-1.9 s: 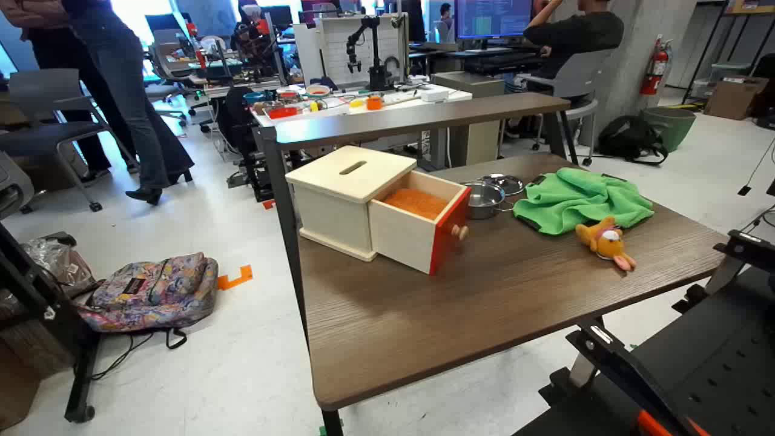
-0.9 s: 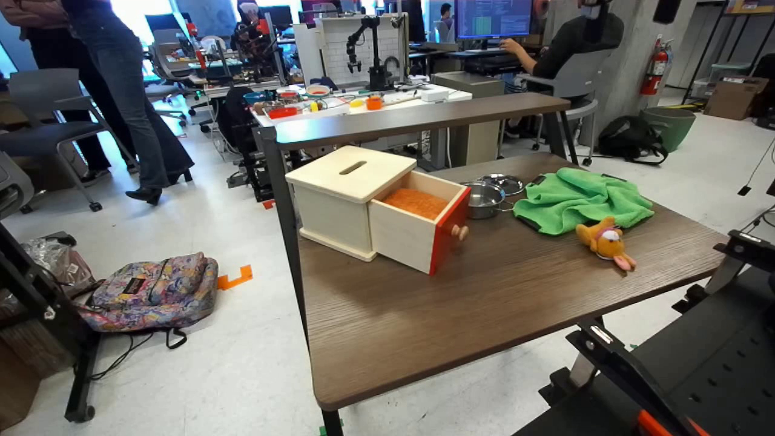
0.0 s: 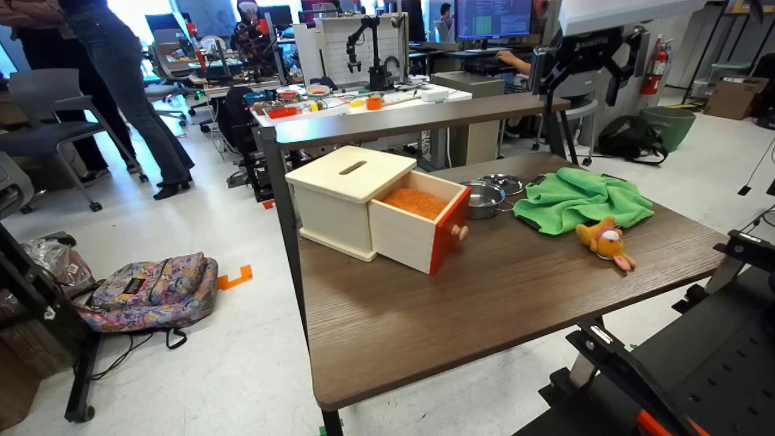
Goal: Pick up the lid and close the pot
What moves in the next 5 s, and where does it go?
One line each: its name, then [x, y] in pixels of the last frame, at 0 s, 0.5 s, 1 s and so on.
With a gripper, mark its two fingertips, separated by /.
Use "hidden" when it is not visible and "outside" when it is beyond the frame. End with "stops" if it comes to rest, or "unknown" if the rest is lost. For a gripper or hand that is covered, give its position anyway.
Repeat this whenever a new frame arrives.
gripper: [607, 104]/[549, 114] [574, 127]/[521, 128] [562, 145]/[513, 140] [552, 161]/[505, 156] [540, 172]/[495, 167] [523, 182]/[498, 178] [509, 178]/[506, 178] [510, 176]/[508, 176] [508, 155]/[502, 154] [522, 162]/[491, 159] [535, 172]/[491, 167]

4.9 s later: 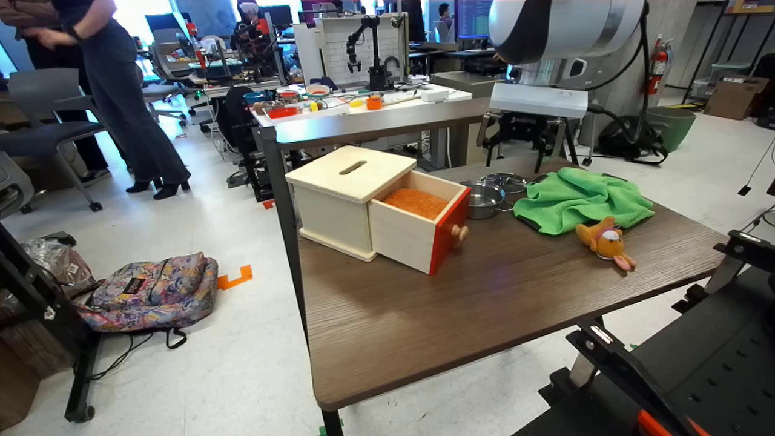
silver pot lid: [504, 184] [504, 184] [498, 183] [492, 182] [492, 182] [491, 182] [492, 182] [495, 182] [492, 175] [483, 159] [475, 159]
gripper: [534, 171]/[490, 165] [534, 185]/[497, 181] [519, 186]/[507, 184] [525, 178]/[498, 174] [531, 169]/[488, 164] [526, 180]/[486, 175] [511, 179]/[489, 177] [505, 180]/[496, 179] [499, 178]/[490, 177] [486, 153]/[477, 152] [479, 155]/[470, 154]

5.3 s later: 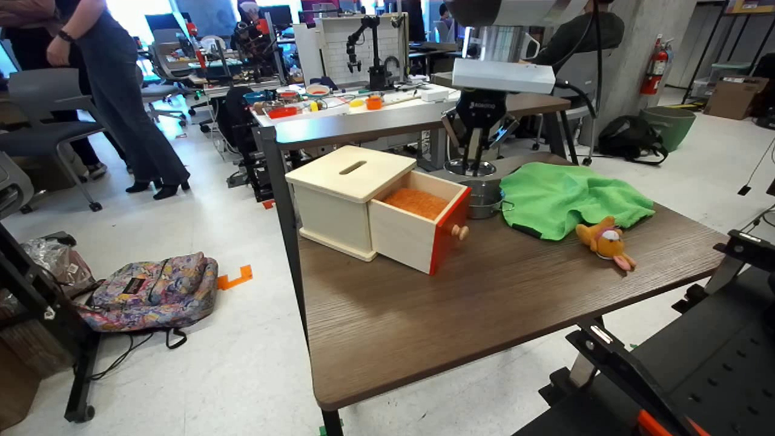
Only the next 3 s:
silver pot lid: [470, 168] [473, 185] [478, 193] [484, 191] stops
gripper: [476, 167]/[466, 166] [472, 186]/[462, 186] [476, 189]/[465, 189] [486, 187]/[476, 187] [489, 189]/[478, 189] [506, 189]/[469, 189] [509, 169]/[460, 168]

